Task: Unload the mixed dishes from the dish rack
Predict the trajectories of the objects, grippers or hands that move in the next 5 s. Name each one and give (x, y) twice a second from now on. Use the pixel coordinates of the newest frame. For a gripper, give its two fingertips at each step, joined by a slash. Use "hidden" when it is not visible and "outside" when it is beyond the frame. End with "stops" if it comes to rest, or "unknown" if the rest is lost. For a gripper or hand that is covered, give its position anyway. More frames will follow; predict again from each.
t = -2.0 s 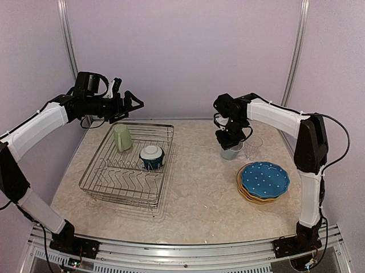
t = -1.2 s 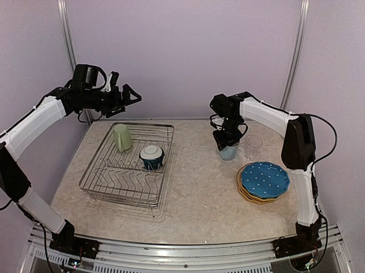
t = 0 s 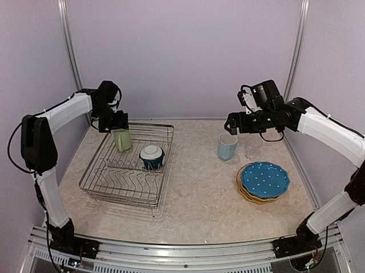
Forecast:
light green mug: (123, 138) (123, 138) (123, 137) (123, 137) (123, 137) (128, 126) (138, 112) (159, 111) (167, 115) (168, 112) (179, 117)
robot's left gripper: (111, 131)/(128, 129) (116, 139)/(128, 138) (119, 143)/(126, 142) (121, 145)/(124, 144) (122, 144)/(124, 144) (123, 131)/(125, 130) (137, 121)/(139, 120) (156, 123)/(157, 123) (163, 127)/(164, 127) (166, 126)/(166, 126) (157, 118)/(161, 115)
robot's right gripper: (225, 127)/(245, 126) (225, 128)/(246, 127) (224, 127)/(244, 127) (223, 129)/(243, 130) (222, 129)/(242, 130) (212, 129)/(232, 131) (193, 113)/(207, 122) (176, 109)/(180, 123) (171, 105)/(170, 114) (170, 103)/(170, 104) (176, 109)/(177, 110)

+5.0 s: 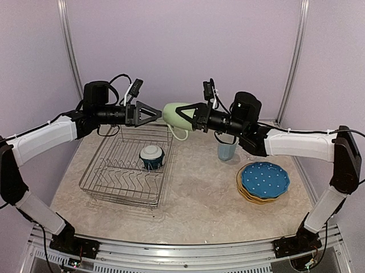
light green mug: (180, 118) (194, 127) (203, 141) (208, 149) (209, 150) (208, 150) stops
robot's left gripper: (156, 117)/(161, 114) (137, 106)/(150, 104) (131, 113)/(148, 109) (133, 118)/(151, 114) (133, 120)/(151, 115) (135, 120)/(152, 115) (137, 131)/(153, 123) (136, 147)/(152, 132) (134, 158)/(151, 144) (139, 160)/(154, 145) (140, 160)/(155, 145)
robot's right gripper: (177, 110)/(178, 111) (184, 120)/(186, 121) (193, 143)/(195, 142) (201, 152)/(202, 152) (201, 153)/(203, 153) (198, 151)/(202, 150) (195, 151)/(205, 149) (192, 134)/(210, 131) (191, 131)/(209, 128) stops

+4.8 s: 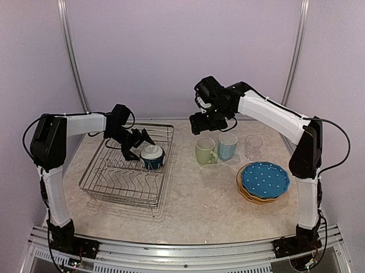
dark teal and white bowl: (153, 157) (155, 156) (156, 156) (158, 154) (161, 152) (165, 151) (169, 150) (169, 149) (169, 149) (168, 149) (165, 150)
wire dish rack: (129, 164) (129, 164) (131, 164) (133, 164) (135, 164) (137, 165) stops
robot's left gripper: (140, 159)/(154, 145) (143, 159)/(156, 145) (144, 157)/(158, 144) (146, 158)/(159, 145) (148, 150)/(159, 135) (155, 147)/(164, 133) (162, 144)/(166, 133) (161, 149)/(168, 139) (169, 145)/(178, 143) (170, 155)/(176, 155) (175, 153)/(176, 153)

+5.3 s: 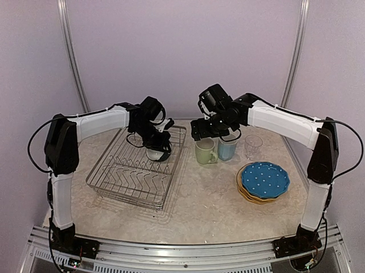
dark teal and white bowl: (159, 150) (151, 148) (155, 152) (156, 153) (155, 153) (154, 152) (154, 146) (156, 139) (158, 142) (164, 143) (174, 141)
robot's left gripper: (169, 152)/(170, 152) (162, 150)/(163, 150) (159, 157)/(166, 158) (149, 144)/(163, 145) (136, 147)/(149, 146) (143, 154)/(144, 154) (143, 150)/(144, 151) (146, 138)/(147, 138) (147, 138)/(148, 139) (141, 134)/(154, 138) (132, 117)/(152, 122)
robot's right gripper: (192, 135)/(212, 133) (188, 131)/(208, 129) (188, 131)/(208, 130) (188, 132)/(208, 131) (187, 132)/(207, 131) (183, 128)/(204, 127) (172, 132)/(192, 130) (163, 134)/(179, 132) (169, 137)/(172, 137) (174, 145)/(175, 145) (181, 135)/(182, 135)

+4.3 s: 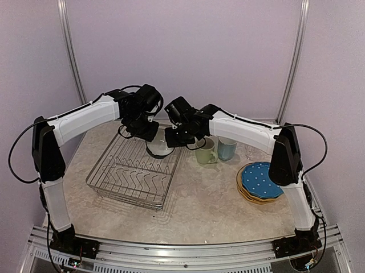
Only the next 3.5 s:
dark teal and white bowl: (160, 144) (171, 141) (181, 139) (204, 164) (212, 180) (213, 183) stops
robot's left gripper: (144, 136)/(153, 139) (135, 124)/(154, 129) (127, 109)/(148, 113) (126, 104)/(147, 107) (128, 105)/(149, 109) (128, 105)/(150, 110) (123, 100)/(145, 106) (88, 74)/(108, 72)
robot's right gripper: (172, 142)/(173, 142) (179, 139)/(180, 139) (194, 137)/(195, 137) (217, 162)/(218, 161) (224, 178)/(225, 177) (222, 182)/(227, 181) (221, 157)/(245, 154) (254, 108)/(277, 111)

